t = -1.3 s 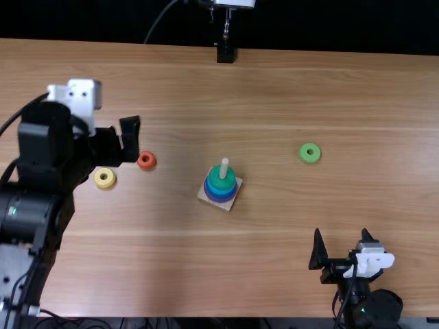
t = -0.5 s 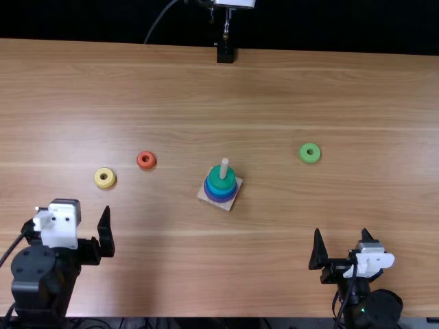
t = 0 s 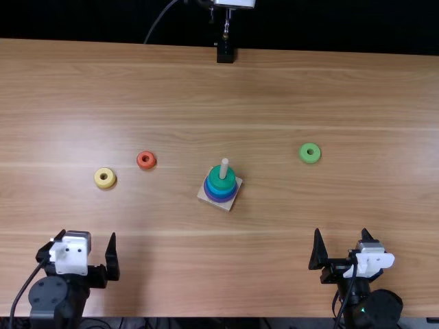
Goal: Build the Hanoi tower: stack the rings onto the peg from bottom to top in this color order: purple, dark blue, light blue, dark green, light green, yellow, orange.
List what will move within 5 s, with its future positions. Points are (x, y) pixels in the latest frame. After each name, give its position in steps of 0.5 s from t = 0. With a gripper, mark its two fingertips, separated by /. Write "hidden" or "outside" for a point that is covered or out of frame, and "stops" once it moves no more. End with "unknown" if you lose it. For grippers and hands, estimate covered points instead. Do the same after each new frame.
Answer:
robot's left gripper: (67, 230)/(114, 234) (66, 233)/(112, 234) (57, 233)/(105, 232) stops
robot's right gripper: (317, 230)/(362, 229) (317, 230)/(362, 229) (317, 230)/(362, 229) (317, 230)/(362, 229) (317, 230)/(362, 229) (328, 221)/(376, 222) (372, 182)/(433, 184) (336, 147)/(386, 147) (310, 140)/(351, 146) (299, 147)/(337, 154) (291, 145)/(328, 151)

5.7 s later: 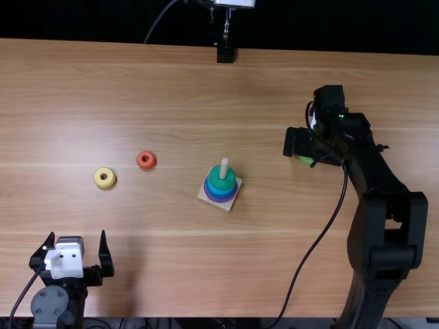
light green ring: (310, 153) (309, 153) (308, 154) (290, 148) (283, 155) hidden hidden hidden hidden hidden hidden
robot's right gripper: (286, 145)/(323, 151) (294, 148)/(322, 152) (295, 148)/(316, 151) (276, 145)/(300, 144) (257, 148)/(283, 145) (229, 155)/(254, 148) (212, 156)/(238, 147) (211, 156)/(237, 148) (211, 157)/(237, 149) (211, 160)/(236, 152) (211, 163)/(236, 155)

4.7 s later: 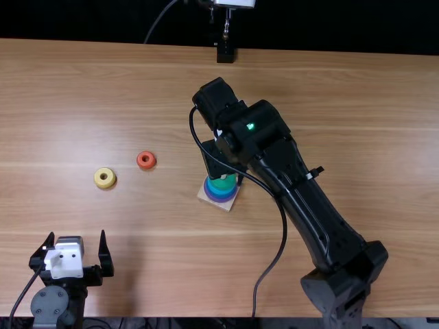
robot's right gripper: (212, 164)/(237, 156) (209, 166)/(241, 156) (199, 159)/(239, 147) (240, 107)/(288, 103) (348, 112)/(406, 115) (349, 195)/(405, 195) (327, 222)/(376, 219) (320, 227)/(366, 227) stops

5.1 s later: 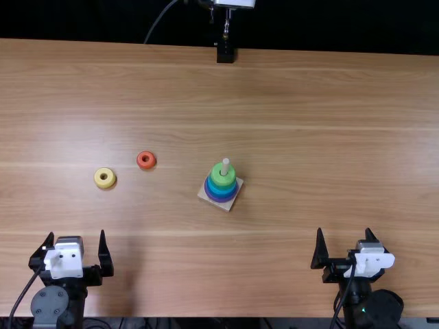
robot's left gripper: (56, 233)/(103, 231) (55, 233)/(102, 230) (45, 226)/(97, 226) (12, 181)/(71, 177) (57, 183)/(103, 179) (72, 180)/(115, 179) (84, 180)/(124, 181) (88, 175)/(127, 176) (91, 173)/(124, 174) (95, 174)/(118, 175) (95, 175)/(116, 176)

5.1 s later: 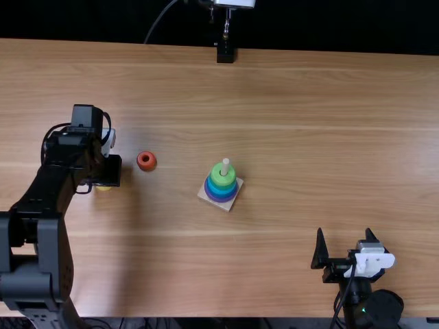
yellow ring: (104, 180) (102, 183) (139, 169) hidden hidden hidden hidden hidden (221, 173) stops
robot's left gripper: (93, 177)/(114, 178) (90, 179)/(113, 180) (128, 160)/(151, 167) (170, 153)/(194, 161) (198, 153)/(221, 161) (215, 149)/(238, 157) (217, 149)/(240, 157) (213, 158)/(236, 166) (217, 166)/(251, 176) (196, 134)/(236, 141) (127, 118)/(173, 117)

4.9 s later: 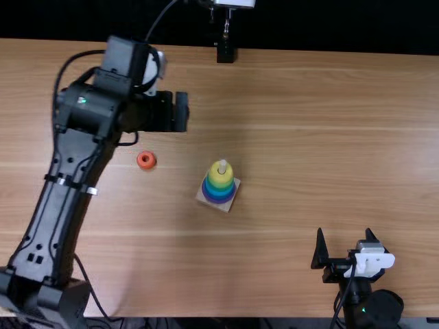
robot's left gripper: (139, 113)/(184, 113) (109, 154)/(154, 161) (120, 149)/(161, 157) (123, 157)/(162, 164) (126, 154)/(164, 161) (124, 159)/(161, 165) (136, 149)/(156, 153) (133, 159)/(151, 162) (123, 166)/(154, 171) (128, 166)/(148, 169) (127, 166)/(146, 169)

